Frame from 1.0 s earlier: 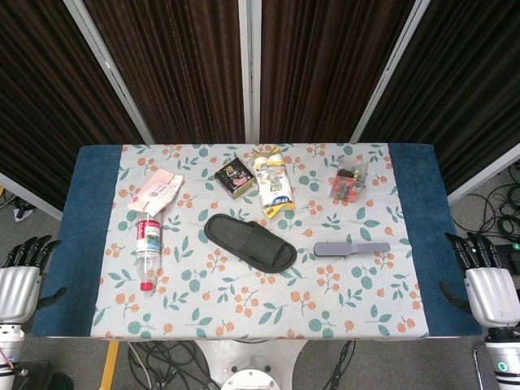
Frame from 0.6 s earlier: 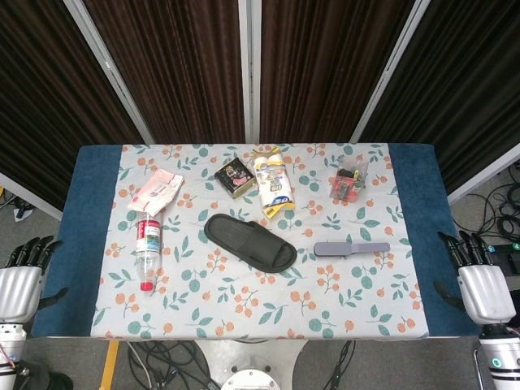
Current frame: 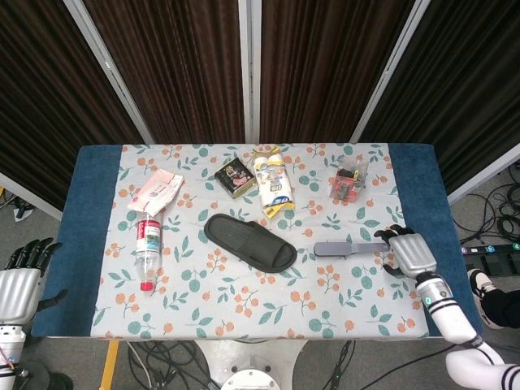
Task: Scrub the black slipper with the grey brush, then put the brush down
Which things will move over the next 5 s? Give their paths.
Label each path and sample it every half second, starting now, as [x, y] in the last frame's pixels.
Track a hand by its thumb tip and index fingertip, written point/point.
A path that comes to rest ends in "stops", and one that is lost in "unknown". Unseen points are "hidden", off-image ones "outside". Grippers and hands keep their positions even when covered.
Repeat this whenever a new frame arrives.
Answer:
grey brush: [352, 249] [352, 249] [351, 250] [349, 249] [349, 241] [340, 229] [327, 222] [320, 225] [298, 236] [292, 246] [287, 245]
left robot hand: [67, 291]/[62, 244] [64, 292]/[58, 245] [63, 292]/[57, 246] [63, 293]/[56, 247] [88, 270]/[91, 228] [140, 252]/[152, 214] [195, 247]/[220, 213] [216, 249]/[240, 217] [218, 251]/[240, 222] stops
right robot hand: [383, 266]/[375, 235] [365, 262]/[359, 242] [360, 264]/[357, 245] [354, 262]/[353, 246] [355, 250]/[356, 237] [345, 234]/[345, 224] [332, 228]/[332, 217] [326, 230]/[325, 220] [307, 240]/[303, 230] [304, 250]/[297, 242] [298, 249]/[292, 240]

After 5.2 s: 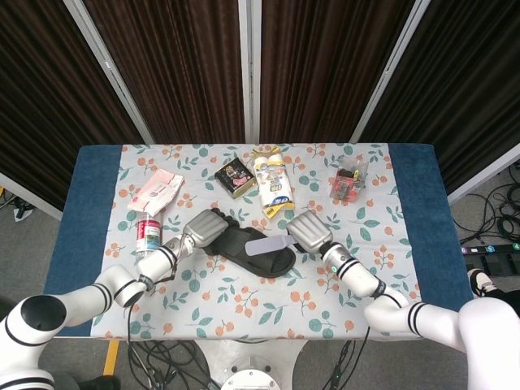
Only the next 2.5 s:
grey brush: [284, 241] [291, 259] [286, 249] [304, 251] [332, 239] [332, 244]
left robot hand: [214, 253]/[239, 224] [212, 254]/[237, 224] [213, 254]/[237, 224] [213, 252]/[240, 220] [206, 241]/[233, 202] [165, 235]/[181, 189]
right robot hand: [294, 245]/[288, 236] [302, 262]/[296, 253] [297, 252]/[290, 243] [315, 255]/[309, 246] [341, 245]/[338, 234] [345, 255]/[335, 229]

